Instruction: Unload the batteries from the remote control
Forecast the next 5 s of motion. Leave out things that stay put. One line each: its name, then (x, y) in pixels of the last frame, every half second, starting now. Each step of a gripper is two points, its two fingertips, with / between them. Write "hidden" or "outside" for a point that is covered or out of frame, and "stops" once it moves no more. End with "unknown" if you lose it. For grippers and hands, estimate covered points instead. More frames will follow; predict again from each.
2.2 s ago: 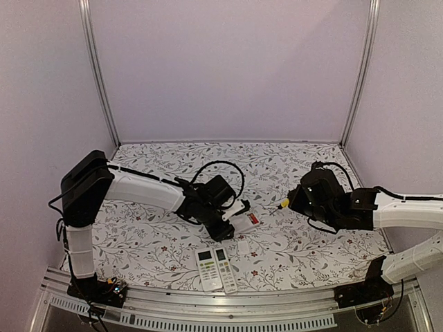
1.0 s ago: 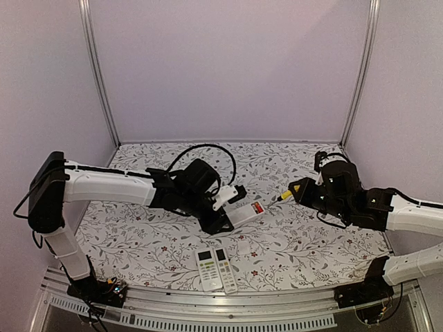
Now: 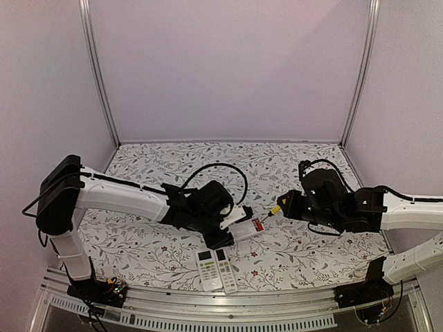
white remote with open battery compartment: (244, 230) (244, 234) (244, 238) (244, 241) (244, 244) (249, 248) (253, 263) (255, 273) (256, 273) (256, 273) (259, 268)
yellow-handled screwdriver: (276, 210) (273, 215) (270, 221) (274, 225) (278, 229) (287, 223) (291, 225) (286, 237) (282, 246) (283, 246) (287, 239)
small red battery: (256, 225) (256, 229) (256, 234) (256, 238) (257, 241) (262, 245) (267, 262) (270, 273) (271, 272) (271, 272) (274, 267)
robot's left gripper: (226, 229)/(232, 243) (226, 230)/(232, 244) (226, 235)/(232, 249) (227, 240)/(232, 254) (227, 240)/(232, 254) (230, 239)/(234, 254) (240, 261)/(240, 278) stops
robot's right gripper: (279, 200)/(283, 201) (273, 204)/(277, 205) (272, 211)/(276, 212) (275, 219)/(279, 220) (283, 221)/(286, 223) (293, 216)/(296, 218) (297, 208)/(300, 208) (286, 228)/(289, 227) (282, 237)/(285, 235) stops

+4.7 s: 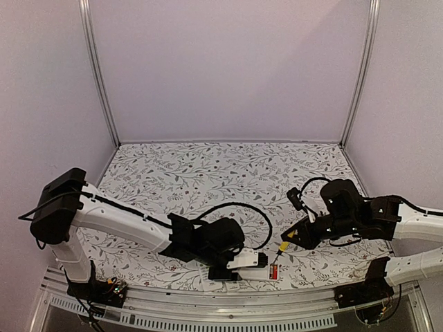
white remote with open battery compartment: (256, 273) (260, 265) (265, 258) (270, 252) (275, 247) (280, 243) (278, 242) (273, 242) stops
yellow-handled screwdriver: (284, 246) (288, 236) (292, 226) (296, 222) (298, 223) (301, 225) (298, 228) (294, 233) (291, 237) (290, 239) (288, 239)
small red battery: (271, 272) (276, 264) (280, 256) (284, 251) (288, 246) (292, 242) (287, 245) (279, 250) (274, 254) stops
robot's left gripper: (241, 261)/(239, 278) (241, 262)/(239, 279) (240, 256)/(239, 273) (262, 238)/(261, 255) (266, 230)/(265, 246) (265, 232)/(265, 248) (254, 215)/(257, 233) (241, 199)/(250, 217) (248, 190)/(267, 202) (252, 205)/(270, 218) (256, 208)/(272, 221)
robot's right gripper: (283, 237)/(285, 235) (281, 236)/(284, 234) (290, 218)/(293, 217) (304, 206)/(308, 206) (308, 206)/(312, 207) (305, 214)/(309, 215) (297, 220)/(301, 220) (294, 223)/(298, 223) (293, 224)/(297, 224) (292, 228)/(297, 228) (291, 228)/(295, 228)

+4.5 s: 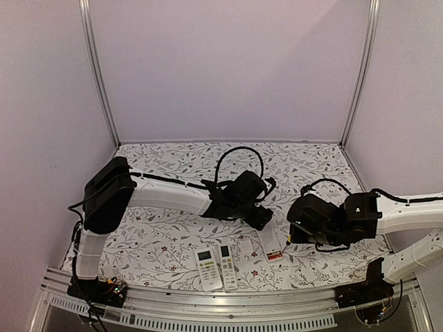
small red battery: (274, 254) (274, 254) (274, 254) (274, 254) (274, 254) (274, 254) (274, 254) (275, 253) (273, 253) (268, 253) (264, 253)
robot's left gripper: (253, 205)/(270, 218) (255, 208)/(272, 222) (253, 217)/(268, 230) (255, 218)/(268, 231) stops

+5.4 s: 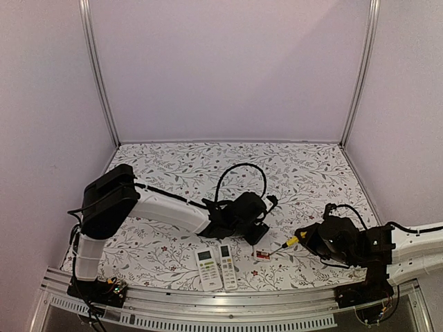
yellow-handled screwdriver: (290, 242) (289, 241) (289, 240) (287, 241) (286, 240) (285, 240) (283, 239) (284, 231) (284, 223) (276, 228) (270, 233)
robot's left gripper: (255, 221)/(265, 231) (255, 221)/(265, 231) (255, 221)/(265, 230) (255, 221)/(264, 230) (253, 221)/(262, 229) (253, 222)/(261, 230) (253, 223)/(261, 230) (248, 216)/(264, 231) (245, 206)/(262, 215) (248, 224)/(261, 228) (246, 231)/(257, 235)
robot's right gripper: (297, 232)/(299, 234) (297, 228)/(300, 231) (295, 230)/(298, 232) (293, 229)/(297, 231) (292, 230)/(295, 232) (291, 231)/(294, 233) (290, 229)/(293, 232) (293, 219)/(296, 221) (289, 212)/(292, 212) (272, 218)/(275, 217) (269, 222)/(272, 221)

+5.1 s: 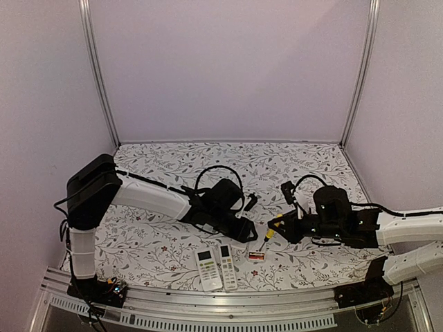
white remote with open battery compartment: (257, 243) (257, 243) (257, 243) (258, 245) (258, 245) (257, 245) (251, 246) (246, 247) (247, 248) (249, 251) (249, 252)
yellow-handled screwdriver: (270, 233) (268, 234) (265, 235) (270, 233) (274, 231) (276, 226) (265, 220) (265, 214) (283, 212) (289, 214) (289, 215)
small white battery cover: (238, 243) (238, 243) (238, 243) (238, 243) (238, 243) (238, 243) (232, 241) (226, 239) (226, 239) hidden hidden
robot's left gripper: (245, 233)/(256, 237) (246, 235)/(256, 238) (249, 235)/(258, 239) (253, 237)/(260, 240) (249, 228)/(261, 234) (244, 233)/(257, 240) (233, 223)/(248, 229) (229, 215)/(241, 224) (246, 223)/(254, 235) (246, 241)/(250, 255) (244, 245)/(247, 266)
robot's right gripper: (270, 223)/(273, 221) (268, 225)/(271, 223) (264, 227)/(267, 225) (263, 227)/(265, 225) (282, 219)/(285, 219) (290, 220)/(294, 221) (263, 208)/(267, 208) (259, 200)/(262, 199) (290, 202)/(294, 202) stops

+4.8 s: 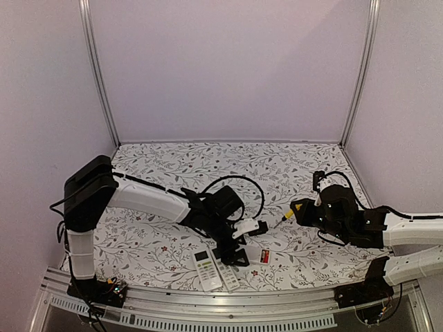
yellow-handled screwdriver: (289, 214) (290, 216) (286, 220) (275, 227) (273, 225) (274, 224) (276, 226) (279, 227) (280, 223) (275, 228) (272, 228)
small red battery: (263, 256) (261, 249) (259, 246) (260, 246) (260, 247) (260, 246) (271, 246) hidden hidden hidden hidden
robot's left gripper: (244, 245)/(247, 265) (243, 245)/(246, 260) (240, 240)/(244, 255) stops
robot's right gripper: (293, 204)/(296, 204) (293, 204)/(297, 205) (287, 208)/(291, 208) (275, 218)/(279, 218) (273, 216)/(277, 216) (271, 215)/(275, 216) (278, 218)/(281, 219) (281, 219)/(284, 220) (282, 213)/(286, 213) (276, 217)/(280, 217) (271, 217)/(276, 217)

